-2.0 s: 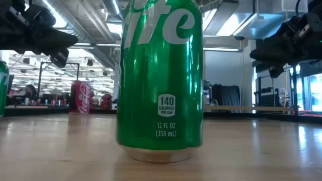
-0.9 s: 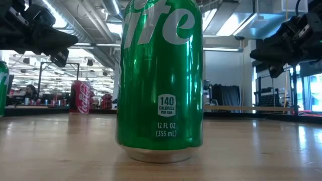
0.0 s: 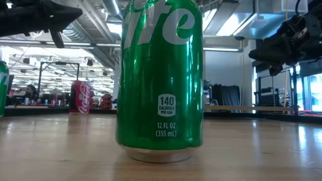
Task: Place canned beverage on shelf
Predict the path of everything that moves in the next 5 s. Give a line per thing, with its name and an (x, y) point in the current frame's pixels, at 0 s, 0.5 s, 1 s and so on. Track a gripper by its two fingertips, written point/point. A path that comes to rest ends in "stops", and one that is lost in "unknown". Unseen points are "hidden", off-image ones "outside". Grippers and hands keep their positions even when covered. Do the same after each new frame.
robot's left gripper: (82, 10)/(82, 10) outside outside (150, 12)/outside (166, 19)/(172, 5) (163, 54)/(168, 42) (160, 62)/(165, 52) (160, 71)/(164, 63) (172, 33)/(175, 25) (171, 15)/(174, 6) (175, 32)/(179, 26)
robot's right gripper: (250, 56)/(249, 57) (249, 54)/(248, 55) (251, 23)/(250, 25) (252, 19)/(251, 21) (250, 27)/(250, 29) (250, 28)/(250, 30) (250, 30)/(249, 32) (250, 32)/(249, 34) (253, 16)/(252, 18) (242, 16)/(242, 17) (235, 19)/(235, 20)

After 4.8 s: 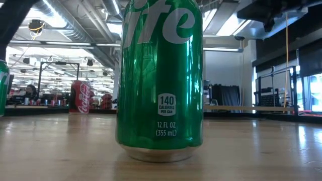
robot's left gripper: (174, 21)/(177, 14) (178, 48)/(182, 43) (180, 59)/(184, 55) (183, 66)/(185, 62) (181, 70)/(183, 67) (181, 69)/(184, 67) (183, 72)/(185, 70) (183, 57)/(185, 55) (175, 30)/(175, 20) (158, 11)/outside outside
robot's right gripper: (236, 15)/(236, 17) (236, 39)/(237, 40) (234, 50)/(235, 51) (233, 53)/(234, 53) (233, 53)/(234, 53) (233, 53)/(234, 53) (233, 53)/(234, 53) (233, 53)/(234, 54) (229, 46)/(233, 52) (228, 46)/(232, 51) (228, 50)/(232, 55)

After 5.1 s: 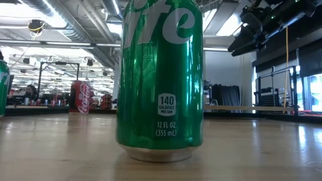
silver soda can with red markings: hidden hidden hidden hidden hidden hidden hidden (32, 37) (130, 34) hidden hidden
robot's left gripper: outside outside outside outside outside outside outside (48, 17)/(53, 2) (137, 43)/(133, 36) (137, 70)/(129, 65) (144, 71)/(132, 64)
robot's right gripper: (227, 51)/(231, 56) (219, 35)/(221, 45) (207, 19)/(206, 31) (218, 27)/(214, 38) (219, 28)/(214, 38) (218, 27)/(213, 37) (218, 26)/(213, 36) (215, 24)/(212, 35) (217, 35)/(218, 45) (224, 53)/(227, 61) (222, 52)/(225, 61)

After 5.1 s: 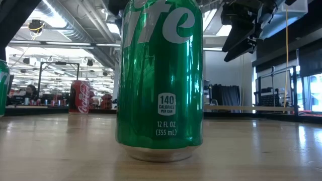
robot's left gripper: (146, 70)/(133, 64) (140, 29)/(133, 17) (107, 34)/(107, 17) (113, 72)/(120, 63) (111, 80)/(121, 75) (111, 81)/(121, 77) (110, 84)/(118, 77) (108, 85)/(116, 77) (109, 85)/(117, 76) (110, 84)/(118, 75) (111, 83)/(120, 74)
robot's right gripper: (222, 52)/(225, 61) (198, 29)/(198, 41) (169, 11)/(165, 31) (140, 34)/(140, 51) (136, 44)/(137, 60) (128, 51)/(130, 63) (135, 40)/(137, 48) (179, 20)/(182, 28) (178, 49)/(184, 54) (176, 59)/(182, 64) (175, 62)/(182, 66)

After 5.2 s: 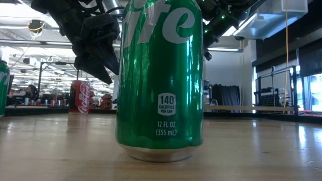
robot's left gripper: (111, 83)/(120, 74) (112, 83)/(120, 74) (112, 83)/(121, 73) (122, 75)/(132, 63) (139, 52)/(146, 44) (145, 69)/(150, 65) (145, 82)/(150, 79) (148, 61)/(152, 56) (178, 61)/(184, 53) (190, 70)/(199, 64) (192, 68)/(203, 59)
robot's right gripper: (175, 62)/(181, 65) (171, 62)/(180, 67) (176, 55)/(183, 59) (196, 23)/(201, 30) (216, 24)/(220, 33) (218, 34)/(222, 41) (220, 36)/(224, 43) (220, 35)/(223, 43) (215, 34)/(215, 45) (218, 52)/(217, 61) (217, 51)/(216, 60)

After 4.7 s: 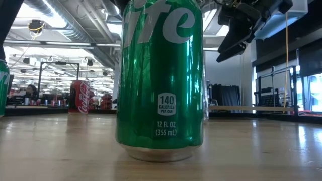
silver soda can with red markings: (191, 87) (190, 87) (190, 87) (190, 87) (190, 87) (191, 87) (197, 72) (204, 56) (199, 61) (193, 71) (193, 78)
robot's left gripper: (190, 70)/(200, 63) (185, 55)/(194, 44) (139, 43)/(144, 30) (140, 40)/(145, 24) (141, 40)/(145, 24) (141, 40)/(145, 24) (141, 40)/(146, 24) (141, 40)/(146, 23) (142, 39)/(148, 21) stops
robot's right gripper: (218, 52)/(217, 61) (211, 41)/(209, 52) (189, 53)/(190, 62) (186, 54)/(188, 64) (187, 50)/(189, 60) (189, 61)/(191, 72) (189, 64)/(191, 70) (209, 44)/(211, 49) (200, 57)/(202, 61) (195, 65)/(195, 69) (194, 70)/(194, 74)

